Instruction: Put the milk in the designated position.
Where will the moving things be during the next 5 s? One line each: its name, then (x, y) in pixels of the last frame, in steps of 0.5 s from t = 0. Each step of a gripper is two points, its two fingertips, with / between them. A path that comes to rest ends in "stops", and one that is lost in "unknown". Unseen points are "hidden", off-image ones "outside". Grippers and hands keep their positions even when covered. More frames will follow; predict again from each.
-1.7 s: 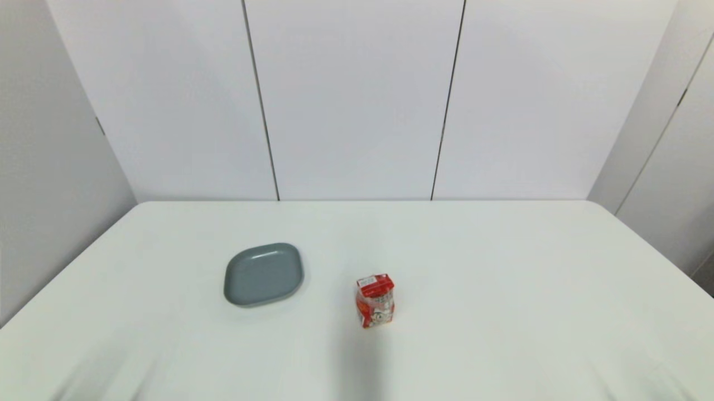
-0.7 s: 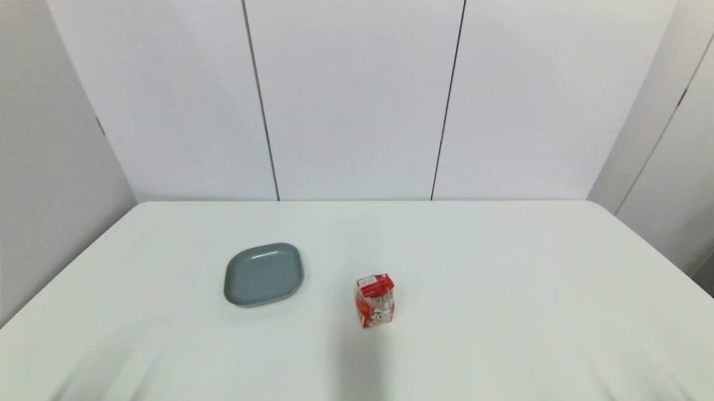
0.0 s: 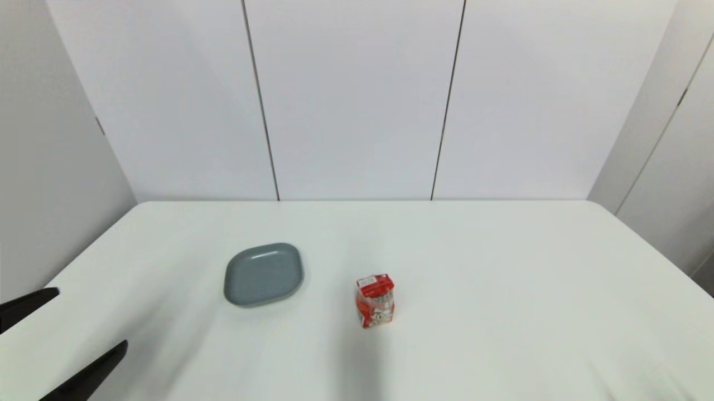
red milk carton: (375, 301) (375, 301) (375, 301) (375, 301) (375, 301) (375, 297) (376, 290) (355, 260) (263, 215) (204, 203) (216, 199)
robot's left gripper: (59, 298)/(126, 346) (215, 247)/(236, 321) (318, 258)/(331, 329) (354, 273)/(369, 330) (371, 278)/(386, 330) (378, 282)/(387, 310) (385, 292)/(388, 304) (373, 255)/(380, 266) (259, 210)/(270, 217) (154, 208)/(168, 211) (231, 200)/(240, 205)

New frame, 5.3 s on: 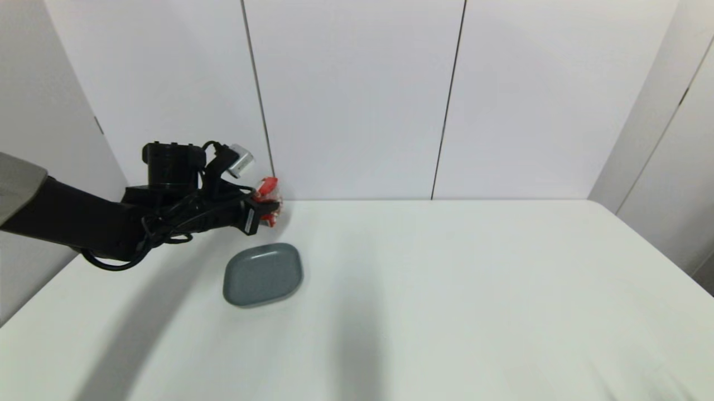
red milk carton: (266, 202) (232, 221) (185, 246) (178, 256) (188, 261) (197, 266) stops
robot's left gripper: (269, 201)/(276, 206) (240, 219)/(249, 224) (181, 244)/(192, 248) (186, 272)/(197, 278) (190, 264)/(201, 268) (195, 261)/(217, 269) (179, 257)/(216, 270) (125, 259)/(177, 278) (37, 323)/(110, 354) (21, 384)/outside outside

